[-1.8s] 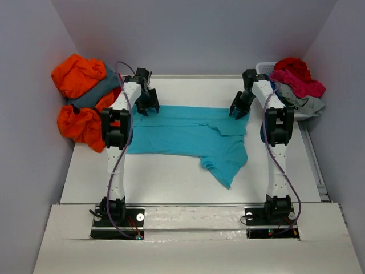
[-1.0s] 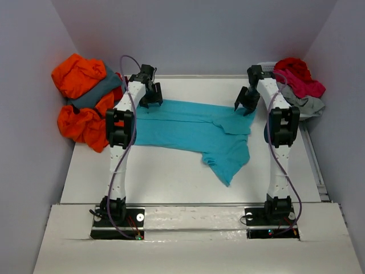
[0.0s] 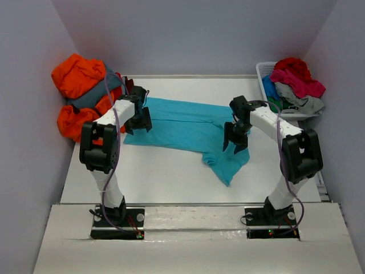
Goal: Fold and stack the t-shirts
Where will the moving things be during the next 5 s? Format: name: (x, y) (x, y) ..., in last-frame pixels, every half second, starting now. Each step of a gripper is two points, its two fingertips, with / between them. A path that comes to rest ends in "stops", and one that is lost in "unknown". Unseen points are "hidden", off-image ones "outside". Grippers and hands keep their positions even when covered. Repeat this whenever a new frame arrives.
robot's left gripper: (134, 134)/(147, 131) (133, 136)/(147, 133) (133, 136)/(147, 133) (131, 137)/(145, 134) (121, 142)/(134, 137) (122, 143)/(134, 138) (126, 142)/(130, 140) (128, 141)/(129, 141) (129, 138)/(129, 138) (130, 130)/(130, 130) (130, 128)/(130, 128)
robot's right gripper: (223, 151)/(233, 153) (217, 169)/(227, 170) (217, 177)/(226, 178) (217, 178)/(221, 178) (216, 178)/(220, 179) (216, 178)/(220, 179) (216, 179)/(220, 179) (218, 178)/(220, 178) (219, 169)/(219, 169) (220, 164)/(220, 164) (219, 151)/(219, 151)

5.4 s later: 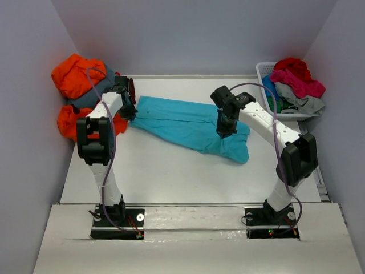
robot's left gripper: (133, 120)/(133, 120) (136, 113)/(136, 113) (135, 108)/(135, 108) (135, 108)/(135, 108) (135, 107)/(135, 107) (139, 105)/(139, 105) (135, 106)/(146, 103) (157, 108)/(168, 107) (176, 112)/(188, 112) (176, 114)/(187, 114) (175, 117)/(186, 117)
robot's right gripper: (223, 137)/(223, 137) (230, 120)/(230, 120) (234, 110)/(234, 110) (237, 111)/(237, 111) (239, 108)/(239, 108) (240, 111)/(240, 111) (237, 116)/(239, 117) (233, 111)/(243, 114) (232, 125)/(241, 128) (224, 119)/(232, 122) (224, 123)/(231, 126)

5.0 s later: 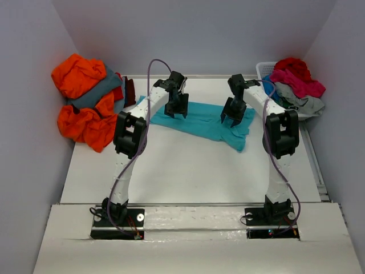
robot's left gripper: (175, 117)/(186, 117) (174, 121)/(185, 121) (173, 121)/(184, 121) (171, 123)/(182, 123) (170, 125)/(181, 125) stops
robot's right gripper: (224, 123)/(231, 126) (226, 122)/(232, 124) (228, 123)/(230, 124) (234, 123)/(235, 123) (239, 106)/(239, 106) (233, 125)/(237, 127) (231, 122)/(235, 124) (223, 123)/(228, 125) (223, 123)/(229, 125) (228, 123)/(234, 126) (231, 120)/(233, 122)

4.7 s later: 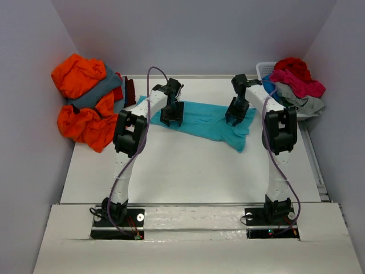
robot's right gripper: (229, 122)/(235, 125) (232, 120)/(233, 120) (239, 116)/(239, 116) (245, 118)/(245, 118) (250, 116)/(252, 117) (248, 112)/(252, 114) (237, 122)/(241, 123) (231, 127)/(235, 129) (232, 132)/(237, 134) (244, 131)/(248, 133) (234, 129)/(238, 131)

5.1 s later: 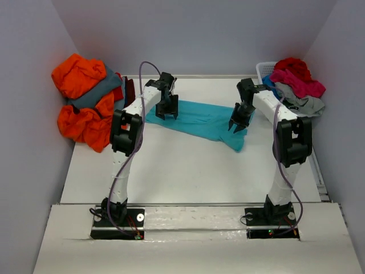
teal t-shirt: (197, 119) (196, 119) (195, 119) (196, 120) (198, 125) (197, 128) (196, 130) (195, 131) (195, 131) (193, 129) (191, 127)
robot's left gripper: (165, 119)/(176, 119) (158, 110)/(169, 109) (146, 114)/(156, 112) (147, 116)/(158, 115) (154, 124)/(165, 124) (154, 134)/(165, 134) (151, 130)/(163, 129) (153, 121)/(165, 121) (153, 126)/(164, 125) (147, 130)/(158, 128) (150, 140)/(160, 138)
robot's right gripper: (229, 130)/(233, 132) (225, 142)/(229, 143) (225, 146)/(230, 148) (228, 147)/(233, 149) (234, 150)/(239, 152) (234, 141)/(239, 143) (233, 139)/(238, 141) (233, 144)/(238, 146) (234, 147)/(239, 149) (236, 139)/(241, 141) (231, 121)/(235, 123)

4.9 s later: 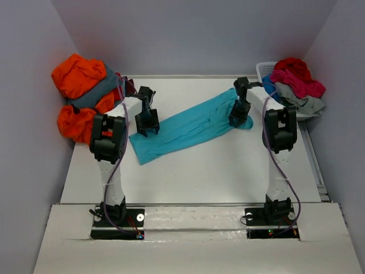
teal t-shirt: (191, 126) (193, 130) (195, 136) (195, 136) (194, 136) (194, 136) (192, 139) (191, 143) stops
robot's left gripper: (147, 136)/(158, 134) (157, 156)/(168, 155) (168, 172)/(180, 172) (177, 159)/(189, 160) (184, 135)/(194, 137) (178, 134)/(188, 136) (172, 140)/(182, 142) (174, 148)/(185, 151) (174, 144)/(187, 148) (164, 126)/(178, 128) (156, 144)/(170, 144)
robot's right gripper: (232, 125)/(237, 127) (229, 116)/(233, 117) (229, 113)/(233, 114) (229, 115)/(234, 116) (233, 113)/(238, 114) (231, 109)/(236, 111) (231, 107)/(236, 109) (226, 108)/(231, 110) (224, 109)/(231, 111) (217, 117)/(226, 119) (207, 160)/(217, 162)

